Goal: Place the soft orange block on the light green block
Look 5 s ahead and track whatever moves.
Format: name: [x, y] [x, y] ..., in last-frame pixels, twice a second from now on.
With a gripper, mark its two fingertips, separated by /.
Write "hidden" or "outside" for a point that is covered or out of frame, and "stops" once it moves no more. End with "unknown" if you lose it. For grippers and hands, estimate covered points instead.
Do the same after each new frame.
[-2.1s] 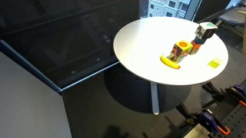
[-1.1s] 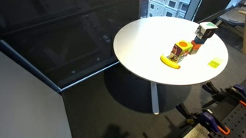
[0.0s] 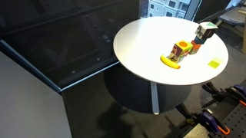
gripper: outside [203, 1]/[181, 5] [195, 14]/[177, 19] [188, 19]/[173, 24] [187, 22]/[173, 28] [187, 24]/[173, 30] [188, 25]/[173, 31] [192, 30]/[178, 35] [193, 34]/[180, 39] [190, 38]/[178, 42] [190, 38]/[178, 43]

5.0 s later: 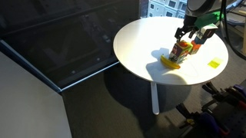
soft block with orange circle: [182, 49] [182, 49] [182, 49] [182, 49] [182, 49] [182, 49] [182, 49] [182, 47] [184, 45] [190, 44] [199, 43]
gripper: [190, 38]/[178, 43] [190, 40]/[178, 44] [190, 41]/[179, 45] [190, 42]/[179, 46] [190, 43]/[179, 47] [190, 44]/[179, 48] [188, 46]/[179, 49] [187, 44]/[181, 47] [188, 41]/[183, 43] [194, 39]/[189, 41] [204, 40]/[198, 42]

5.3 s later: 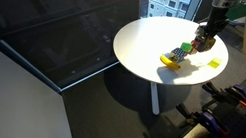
soft block with orange circle: [203, 43] [212, 43] [218, 44] [220, 48] [220, 48] [221, 47] [221, 48] [221, 48] [221, 48] [221, 50] [223, 53]
gripper: [210, 41]/[204, 42] [219, 41]/[213, 42] [225, 42]/[218, 43] [227, 47]/[220, 48] [227, 48]/[220, 48] [227, 46]/[220, 47] [227, 47]/[221, 47] [227, 48]/[220, 48] [227, 48]/[220, 48] [228, 49]/[221, 49] [230, 52]/[223, 52]

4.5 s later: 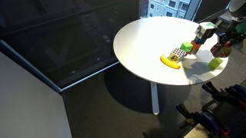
soft block with orange circle: [221, 49] [223, 52] [222, 54] [223, 55] stops
gripper: [227, 49]/[221, 49] [230, 51]/[223, 52] [229, 53]/[222, 53] [228, 56]/[222, 56] [234, 55]/[219, 56] [236, 55]/[219, 56] [238, 53]/[221, 53] [237, 51]/[220, 52] [235, 47]/[219, 47] [233, 43]/[217, 45] [218, 43]/[204, 47]

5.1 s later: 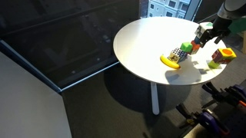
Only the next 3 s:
gripper: [215, 44]/[201, 47] [205, 46]/[192, 50] [209, 41]/[195, 45] [216, 27]/[201, 31] [223, 16]/[207, 19] [241, 7]/[223, 11] outside/[241, 10]

